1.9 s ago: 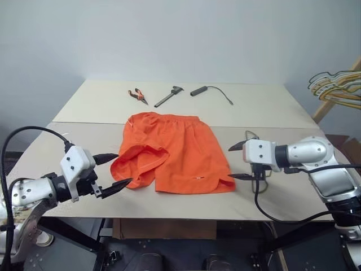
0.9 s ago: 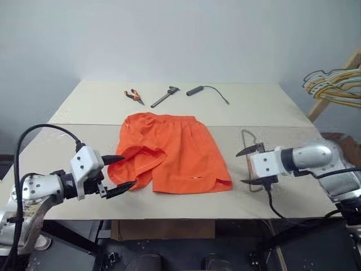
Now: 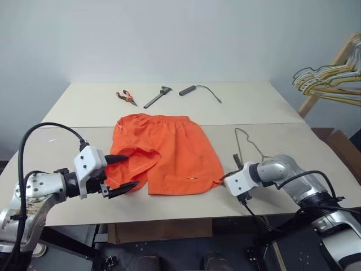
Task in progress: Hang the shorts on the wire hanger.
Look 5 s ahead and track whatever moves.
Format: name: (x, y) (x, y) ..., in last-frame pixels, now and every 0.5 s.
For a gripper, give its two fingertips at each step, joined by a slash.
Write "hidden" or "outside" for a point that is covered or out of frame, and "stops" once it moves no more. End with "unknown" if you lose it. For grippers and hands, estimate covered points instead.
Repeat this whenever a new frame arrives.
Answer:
orange shorts: (162, 156) (151, 154) (149, 158) (147, 159) (147, 160) (146, 158) (139, 159) (128, 159) (128, 158) (139, 153) (151, 147)
left gripper: (129, 158)/(139, 182) (130, 157)/(140, 181) (131, 158)/(141, 182) (170, 175)/(177, 201) (186, 180)/(193, 205) (183, 188)/(186, 195) (158, 184)/(160, 186) (120, 175)/(123, 177) (107, 169)/(110, 171) (115, 159)/(118, 161) (124, 149)/(126, 151)
right gripper: (219, 179)/(221, 181) (166, 179)/(166, 181) (180, 177)/(182, 180) (200, 160)/(203, 181) (209, 151)/(211, 176) (212, 146)/(213, 170) (203, 145)/(204, 168) (185, 145)/(188, 166) (179, 143)/(183, 161) (190, 140)/(192, 151) (200, 137)/(201, 142)

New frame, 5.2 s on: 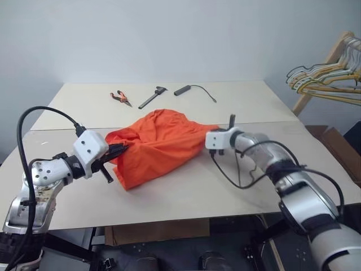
orange shorts: (155, 145) (155, 163) (155, 174) (156, 185) (157, 185) (156, 185) (155, 186) (154, 186) (149, 183) (145, 183) (143, 185)
left gripper: (127, 145)/(129, 147) (105, 173)/(107, 176) (92, 194)/(94, 201) (90, 188)/(95, 214) (130, 165)/(135, 179) (144, 153)/(150, 162) (144, 155)/(147, 161) (139, 153)/(140, 155) (116, 131)/(117, 133) (108, 125)/(110, 131) (122, 130)/(128, 144)
right gripper: (204, 136)/(204, 138) (207, 176)/(208, 178) (206, 192)/(208, 196) (214, 187)/(217, 203) (218, 168)/(217, 191) (220, 161)/(217, 186) (220, 161)/(217, 185) (221, 160)/(217, 184) (219, 158)/(215, 182) (218, 158)/(215, 179) (216, 158)/(216, 171)

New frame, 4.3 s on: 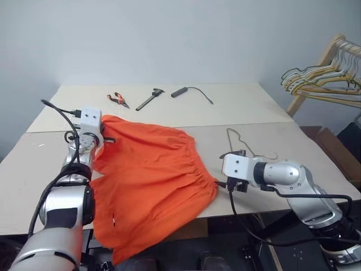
orange shorts: (146, 182) (144, 184) (142, 186) stops
green wire hanger: (244, 155) (242, 155) (239, 154) (237, 154) (236, 155) (235, 150) (205, 115) (188, 110) (186, 111) (174, 105) (156, 88)
left gripper: (102, 124)/(103, 125) (116, 128)/(121, 139) (130, 133)/(138, 152) (146, 151)/(152, 179) (152, 157)/(156, 188) (156, 142)/(165, 169) (173, 108)/(180, 113) (177, 103)/(182, 103) (178, 106)/(180, 107) (168, 98)/(169, 99) (140, 82)/(142, 83)
right gripper: (219, 158)/(214, 182) (217, 158)/(216, 174) (215, 158)/(217, 166) (214, 159)/(221, 166) (216, 158)/(219, 161) (217, 159)/(218, 161) (201, 134)/(202, 134) (189, 133)/(190, 132) (187, 136)/(188, 135) (184, 130)/(200, 117) (193, 148)/(199, 137)

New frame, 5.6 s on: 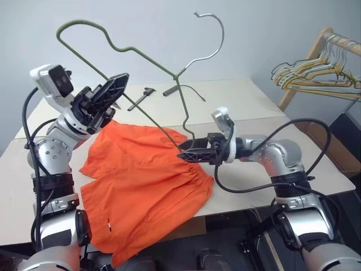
orange shorts: (141, 187) (141, 187) (142, 187) (144, 186) (144, 186) (144, 186) (144, 186) (146, 185) (148, 184) (143, 185) (148, 176)
green wire hanger: (151, 77) (152, 77) (171, 79) (225, 126) (234, 161) (233, 164) (232, 161) (225, 159) (214, 151) (200, 150) (203, 129)
left gripper: (127, 73)/(129, 75) (130, 73)/(131, 75) (144, 107)/(146, 121) (143, 156)/(145, 182) (145, 166)/(145, 194) (146, 167)/(146, 195) (146, 169)/(146, 198) stops
right gripper: (177, 156)/(178, 146) (175, 148)/(176, 147) (185, 145)/(186, 143) (235, 171)/(236, 170) (252, 198)/(253, 196) (250, 201)/(251, 199) (248, 199)/(249, 197) (242, 196)/(243, 194) (232, 184)/(233, 182) (219, 181)/(221, 179) (217, 163)/(218, 161)

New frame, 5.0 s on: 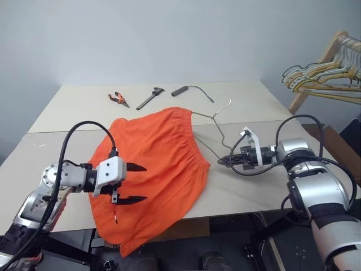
orange shorts: (148, 176) (148, 174) (143, 182) (140, 185) (139, 185) (137, 186) (136, 184) (138, 183) (138, 183) (145, 181) (154, 178)
green wire hanger: (203, 129) (197, 122) (184, 131) (177, 133) (175, 132) (173, 130) (171, 123) (171, 121) (172, 119) (170, 123) (167, 128)
left gripper: (147, 170)/(148, 198) (143, 92)/(153, 119) (152, 102)/(155, 126) (153, 115)/(154, 133) (149, 122)/(153, 131) (147, 121)/(151, 130) (144, 119)/(148, 126) (144, 117)/(148, 125) (144, 117)/(148, 124) (142, 120)/(146, 127) (138, 123)/(142, 131)
right gripper: (217, 163)/(218, 161) (214, 159)/(215, 157) (209, 161)/(210, 160) (205, 161)/(206, 159) (204, 159)/(205, 157) (208, 154)/(212, 147) (235, 137)/(249, 126) (191, 178)/(200, 171) (191, 170)/(192, 168) (200, 163)/(201, 162) (210, 156)/(211, 155)

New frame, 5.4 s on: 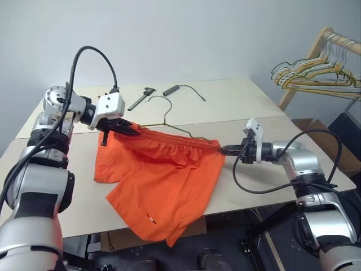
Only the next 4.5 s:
orange shorts: (161, 175) (163, 174) (164, 173) (166, 173) (167, 174) (168, 174) (175, 167) (204, 162) (243, 159) (287, 148)
green wire hanger: (164, 132) (166, 133) (167, 132) (169, 132) (169, 131) (170, 130) (190, 120) (232, 116) (290, 120) (356, 112)
left gripper: (135, 126)/(139, 134) (137, 125)/(141, 134) (140, 124)/(144, 132) (142, 123)/(146, 130) (142, 123)/(146, 130) (142, 123)/(146, 130) (138, 93)/(144, 115) (143, 85)/(152, 112) (153, 90)/(162, 114) (157, 85)/(167, 109)
right gripper: (218, 150)/(219, 148) (212, 148)/(214, 143) (205, 145)/(208, 137) (200, 145)/(204, 134) (199, 145)/(204, 137) (198, 145)/(204, 139) (213, 140)/(217, 137) (244, 143)/(247, 140) (281, 140)/(283, 137) (334, 129)/(337, 127)

